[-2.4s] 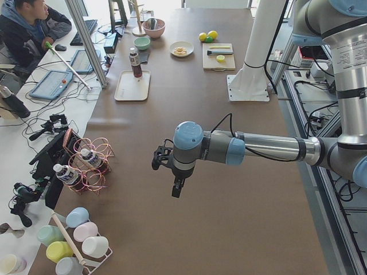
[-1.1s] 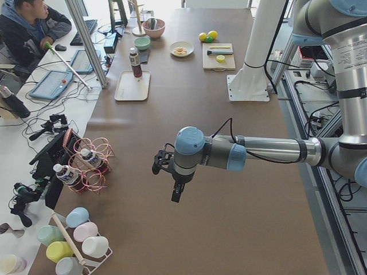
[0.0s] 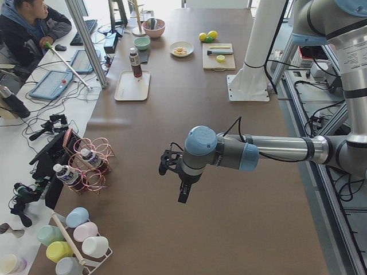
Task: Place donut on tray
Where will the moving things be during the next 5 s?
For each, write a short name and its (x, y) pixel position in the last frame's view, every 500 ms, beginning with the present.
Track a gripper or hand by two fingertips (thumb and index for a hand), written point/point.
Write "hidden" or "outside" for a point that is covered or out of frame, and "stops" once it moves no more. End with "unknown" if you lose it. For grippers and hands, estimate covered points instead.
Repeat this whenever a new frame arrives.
white plate with donut: (182, 49) (182, 49) (182, 49) (182, 49) (182, 49) (182, 49) (181, 49) (179, 51) (177, 53) (176, 56) (174, 59)
hand on the left: (48, 40)/(50, 44) (48, 39)/(50, 43) (47, 39)/(50, 43) (46, 38)/(49, 42) (45, 37)/(48, 41) (45, 38)/(49, 42) (45, 38)/(49, 42) (45, 38)/(49, 42) (44, 34)/(47, 37) (39, 17)/(41, 17) (34, 4)/(35, 1)
robot's left gripper: (181, 199)/(187, 178) (183, 197)/(188, 177) (185, 198)/(190, 178) (186, 199)/(191, 179) (186, 199)/(190, 178) (185, 198)/(190, 178) (185, 198)/(190, 178) (185, 198)/(190, 178) (183, 196)/(189, 176) (173, 177)/(179, 158) (167, 147)/(171, 131)
robot's right gripper: outside outside (180, 4)/outside (179, 20)/(178, 15) (179, 35)/(179, 30) (179, 39)/(179, 35) (180, 41)/(180, 37) (180, 40)/(180, 40) (175, 41)/(176, 41) (176, 46)/(176, 46) (177, 51)/(177, 51)

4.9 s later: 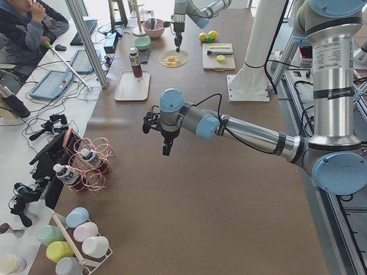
white plate with donut: (174, 58) (175, 61) (176, 64) (177, 66) (176, 67) (176, 67) (177, 68) (178, 68) (178, 68) (169, 71) (152, 78)
hand on the left: (34, 4)/(36, 1) (33, 4)/(34, 1) (32, 4)/(33, 1) (31, 4)/(33, 1) (33, 4)/(36, 3) (36, 8)/(41, 9) (42, 17)/(46, 19) (48, 26)/(52, 30) (51, 33)/(55, 37) (53, 36)/(57, 40) (53, 36)/(57, 40)
robot's left gripper: (167, 154)/(171, 137) (173, 115)/(174, 100) (181, 88)/(178, 74) (183, 82)/(180, 70) (182, 83)/(178, 71) (182, 82)/(179, 72) (183, 80)/(180, 72) (182, 77)/(182, 75) (182, 76)/(182, 76) (178, 78)/(178, 78) (159, 87)/(159, 87)
robot's right gripper: (177, 50)/(177, 50) (179, 55)/(179, 54) (179, 55)/(179, 55) (179, 56)/(179, 55) (180, 56)/(180, 56) (181, 56)/(181, 56) (181, 56)/(181, 56) (181, 56)/(181, 56) (182, 56)/(182, 56) (179, 54)/(182, 52) (177, 47)/(181, 44)

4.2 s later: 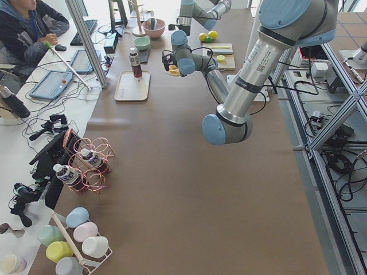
white plate with donut: (178, 68) (161, 75) (144, 81) (135, 85) (130, 87) stops
robot's left gripper: (182, 76)/(182, 76) (169, 83)/(169, 83) (150, 90)/(150, 89) (139, 94)/(139, 93) (137, 96)/(137, 96) (140, 96)/(136, 88) (148, 95)/(145, 86) (151, 109)/(152, 98) (150, 139)/(156, 127) (154, 177)/(165, 162) (162, 193)/(173, 176)
robot's right gripper: (181, 56)/(182, 55) (177, 50)/(181, 48) (179, 42)/(182, 39) (180, 34)/(182, 31) (180, 31)/(181, 28) (180, 30)/(181, 26) (177, 24)/(178, 20) (174, 15)/(174, 11) (174, 6)/(173, 2) (174, 1)/outside outside

